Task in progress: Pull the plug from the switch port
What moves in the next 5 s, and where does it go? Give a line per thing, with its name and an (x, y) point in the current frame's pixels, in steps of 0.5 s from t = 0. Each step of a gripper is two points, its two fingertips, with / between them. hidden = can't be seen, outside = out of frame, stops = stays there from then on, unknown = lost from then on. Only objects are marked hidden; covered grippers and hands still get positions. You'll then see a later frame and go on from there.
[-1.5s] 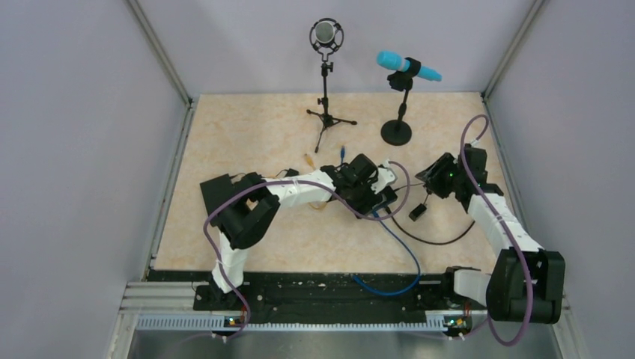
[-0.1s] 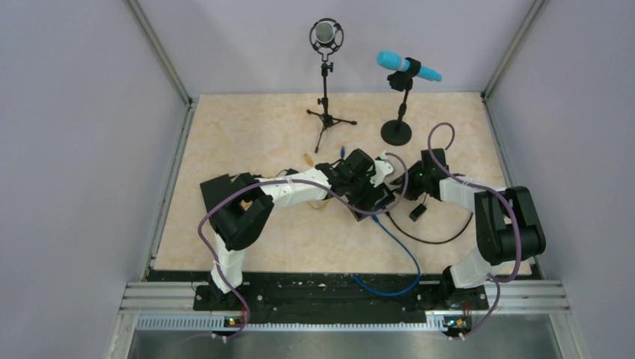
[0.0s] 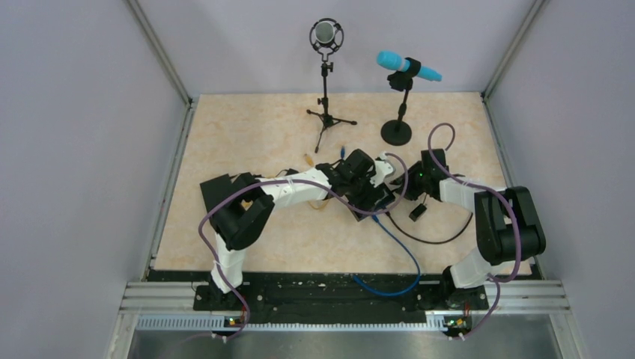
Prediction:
robot's right gripper: (392, 183)/(396, 190) (389, 174)/(405, 193) (389, 178)/(399, 192) (391, 185)/(394, 192) (391, 189)/(392, 189) (389, 185)/(389, 186) (388, 185)/(388, 185) (388, 185)/(388, 185) (389, 186)/(389, 186) (392, 186)/(392, 186) (403, 191)/(404, 191)

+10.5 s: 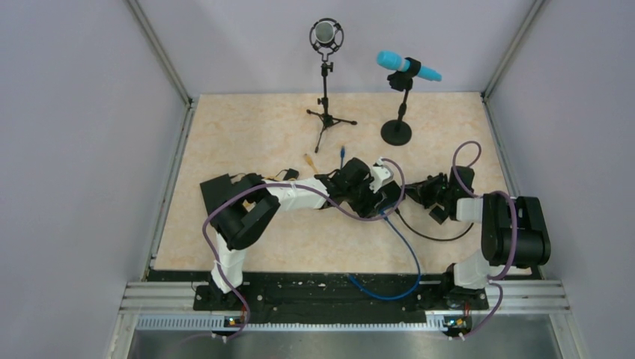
black power adapter with thin cord and plug: (437, 208) (437, 208) (440, 209) (439, 203) (439, 197) (439, 184) (439, 171) stops
robot's left gripper: (363, 200)/(375, 214) (363, 199)/(374, 214) (362, 200)/(373, 215) (357, 200)/(372, 219) (353, 196)/(369, 215) (341, 187)/(361, 205) (333, 184)/(355, 199) (343, 183)/(363, 200) (349, 203)/(362, 223) (356, 198)/(368, 220) (357, 201)/(368, 222)
robot's right gripper: (404, 187)/(404, 187) (405, 189)/(405, 190) (414, 179)/(414, 180) (419, 159)/(425, 169) (426, 187)/(438, 199) (426, 205)/(438, 218) (430, 169)/(441, 181) (417, 173)/(428, 184) (400, 202)/(409, 213) (394, 203)/(402, 214) (391, 203)/(397, 213)

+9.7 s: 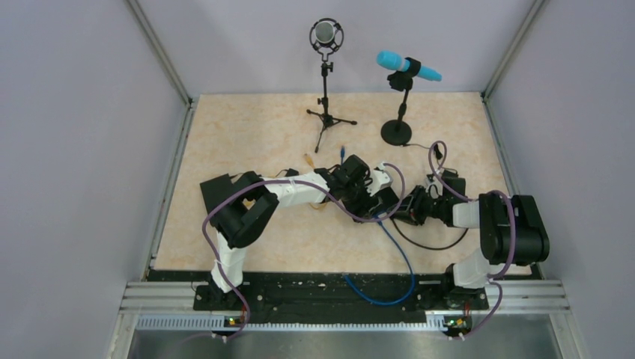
robot's right gripper: (388, 211)/(391, 215) (386, 208)/(390, 214) (396, 204)/(407, 212) (390, 216)/(401, 220) (388, 211)/(394, 213) stops

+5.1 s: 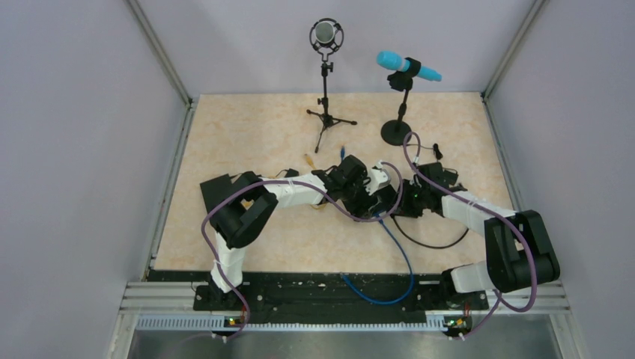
robot's right gripper: (388, 211)/(395, 213) (385, 209)/(402, 214) (395, 199)/(421, 207) (390, 209)/(408, 217) (391, 209)/(400, 215) (387, 207)/(392, 212) (388, 208)/(392, 211) stops

